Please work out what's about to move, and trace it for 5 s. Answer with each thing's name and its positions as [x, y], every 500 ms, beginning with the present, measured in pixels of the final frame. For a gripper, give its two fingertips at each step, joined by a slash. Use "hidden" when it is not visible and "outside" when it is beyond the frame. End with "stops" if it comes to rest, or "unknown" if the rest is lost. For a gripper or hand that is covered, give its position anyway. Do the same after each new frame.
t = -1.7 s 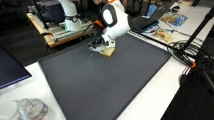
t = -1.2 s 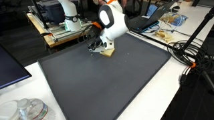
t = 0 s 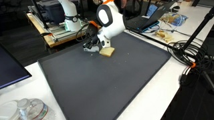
gripper: [84, 47]/[84, 47] [82, 47]/[82, 47] [86, 45]/[86, 44] [97, 40]/[97, 39] [108, 39]/[108, 39] [112, 42]/[112, 41] [112, 43]/[112, 43] [113, 42]/[113, 42] [113, 39]/[114, 39] [113, 35]/[114, 35] [115, 34]/[115, 34]

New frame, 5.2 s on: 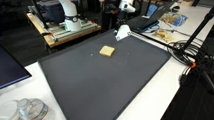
gripper: [116, 35]/[116, 35] [117, 39]/[117, 39] [119, 40]/[119, 40] [119, 42]/[119, 42] [116, 45]/[116, 45] [115, 48]/[115, 47] [113, 51]/[113, 50] [109, 53]/[110, 53] [107, 51]/[107, 51] [105, 48]/[105, 48] [100, 47]/[100, 47]

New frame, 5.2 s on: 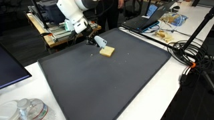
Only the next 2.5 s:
gripper: [99, 47]/[99, 46] [99, 45]/[99, 45] [104, 43]/[104, 43] [106, 44]/[107, 43] [114, 36]/[114, 35] [114, 29]/[114, 29]

